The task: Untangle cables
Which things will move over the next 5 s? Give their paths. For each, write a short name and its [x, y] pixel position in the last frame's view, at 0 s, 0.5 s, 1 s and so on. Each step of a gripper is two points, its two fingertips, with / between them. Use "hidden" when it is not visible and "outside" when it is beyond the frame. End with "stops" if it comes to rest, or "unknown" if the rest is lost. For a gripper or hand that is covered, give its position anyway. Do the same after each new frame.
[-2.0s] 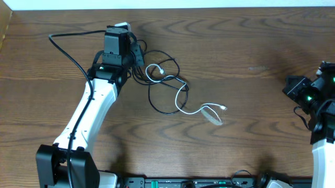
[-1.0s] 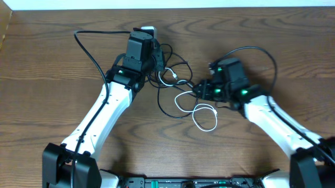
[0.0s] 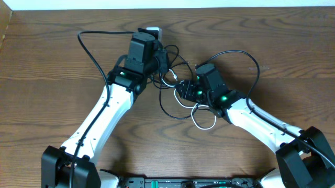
white cable: [191, 102] [190, 102] [189, 102] [188, 101] [189, 101] [189, 100] [188, 99] [184, 97] [181, 99] [178, 101] [178, 107]
black cable bundle: [172, 80] [174, 81] [173, 80] [173, 80] [173, 80] [172, 79] [168, 77] [163, 75] [160, 76] [159, 79] [159, 85]
robot's left gripper: [164, 52]/[165, 53] [170, 51]/[171, 51] [169, 49]/[170, 49] [168, 49]/[170, 49] [168, 49]/[170, 49] [168, 49]/[170, 49] [164, 45]/[166, 46] [163, 45]/[164, 45] [162, 44]/[163, 44] [159, 44]/[160, 44] [161, 52]/[162, 52]
robot's right gripper: [178, 88]/[186, 91] [182, 91]/[188, 93] [182, 93]/[183, 93] [174, 97]/[183, 97] [180, 101]/[190, 102] [175, 97]/[186, 97] [171, 92]/[182, 92] [170, 94]/[177, 94] [170, 100]/[170, 100] [161, 95]/[161, 95] [182, 86]/[182, 86]

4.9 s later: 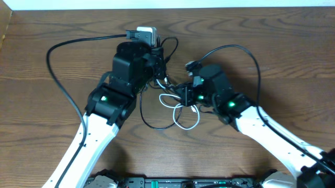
white cable: [177, 106] [180, 109] [181, 109] [181, 110] [181, 111] [181, 112] [180, 111] [198, 95] [224, 94] [184, 93] [181, 95]
black cable bundle: [159, 84] [160, 88] [160, 88] [160, 88] [160, 88] [160, 88] [160, 88] [177, 86] [185, 83] [158, 81] [162, 83]
robot's left gripper: [160, 49]/[162, 49] [162, 52]/[163, 53] [162, 51]/[163, 51] [163, 51]/[164, 51] [163, 52]/[164, 52] [164, 52]/[165, 52] [164, 52]/[165, 52] [164, 54]/[165, 54] [155, 57]/[156, 57] [118, 52]/[119, 51] [140, 54]/[142, 54]
robot's right gripper: [175, 89]/[175, 89] [187, 85]/[197, 84] [177, 100]/[187, 97] [175, 105]/[184, 100] [173, 107]/[183, 104] [174, 109]/[180, 110] [176, 108]/[176, 108] [197, 93]/[197, 93] [254, 84]/[254, 84] [280, 79]/[280, 79] [231, 80]/[233, 80]

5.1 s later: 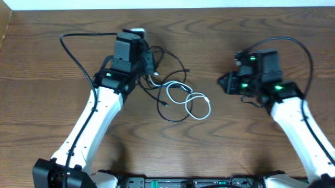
white cable: [184, 96] [194, 100] [194, 101] [196, 102] [196, 98] [197, 105] [197, 107] [197, 107] [198, 107] [200, 109] [222, 110]
black cable bundle: [165, 84] [174, 86] [174, 87] [173, 87] [174, 88] [173, 90] [172, 90] [172, 90] [172, 90] [174, 91] [182, 89]
robot's left gripper: [146, 54]/[147, 54] [160, 53]/[161, 53] [162, 53]/[163, 54] [162, 53]/[163, 54] [162, 54]/[163, 54] [158, 55]/[160, 55] stops
robot's right gripper: [219, 81]/[224, 81] [195, 92]/[203, 88] [194, 95]/[202, 91] [195, 95]/[195, 95] [191, 90]/[191, 90] [226, 76]/[226, 76] [221, 85]/[233, 84] [199, 99]/[214, 97] [210, 99]/[224, 98] [219, 105]/[219, 105] [260, 106]/[260, 106]

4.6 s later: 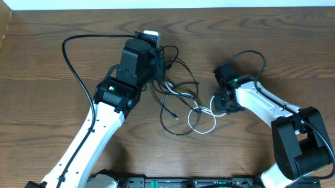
white cable: [200, 110] [227, 110] [252, 109] [277, 105] [301, 102] [325, 99] hidden hidden hidden hidden hidden
black cable bundle: [175, 91] [183, 88] [171, 83] [132, 77] [143, 80] [155, 84] [162, 87] [169, 90] [174, 91] [175, 91] [177, 91]
robot's left gripper: [158, 55]/[159, 55] [159, 55]/[160, 55] [141, 48]/[142, 49] [92, 42]/[93, 42] [112, 42]/[113, 42] [158, 50]/[159, 50] [173, 56]/[174, 56] [176, 56]/[177, 56] [178, 57]/[179, 57] stops
robot's right gripper: [225, 108]/[225, 108] [269, 107]/[269, 107] [293, 111]/[293, 111] [310, 114]/[310, 114] [312, 99]/[312, 99] outside outside outside outside outside outside

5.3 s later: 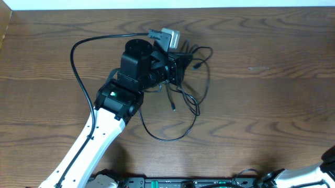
black cable bundle: [180, 91] [194, 104] [201, 106] stops
robot's left gripper: [191, 56]/[192, 56] [207, 61]/[212, 66] [193, 60]/[200, 63] [177, 62]/[184, 63] [176, 63]/[183, 64] [175, 66]/[183, 67] [175, 66]/[183, 67] [174, 69]/[182, 70] stops
robot's right gripper: outside [273, 43]/[285, 46] [247, 63]/[264, 66] [229, 86]/[248, 92] [227, 96]/[246, 106] [227, 98]/[245, 109] [230, 97]/[248, 106] [236, 98]/[255, 109] [222, 96]/[241, 113] [221, 92]/[238, 110] [224, 102]/[230, 108]

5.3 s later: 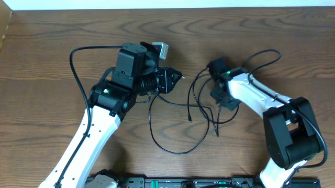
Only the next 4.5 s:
black cable bundle: [203, 105] [217, 86] [243, 71] [249, 68] [249, 68] [248, 68] [247, 68] [241, 66] [230, 59] [232, 70]
robot's left gripper: [173, 74]/[180, 75] [172, 75]/[181, 76] [191, 83]/[202, 88] [218, 96]/[226, 104] [237, 100]/[245, 110] [239, 98]/[250, 105] [250, 107]/[255, 110] [233, 102]/[234, 102] [168, 64]/[169, 64] [137, 53]/[138, 53]
robot's right gripper: [226, 101]/[226, 101] [246, 53]/[246, 53] [278, 21]/[278, 21] [277, 22]/[277, 22] [276, 24]/[276, 24] [276, 25]/[276, 25] [276, 26]/[276, 26] [279, 33]/[279, 33] [334, 41]/[334, 41] outside

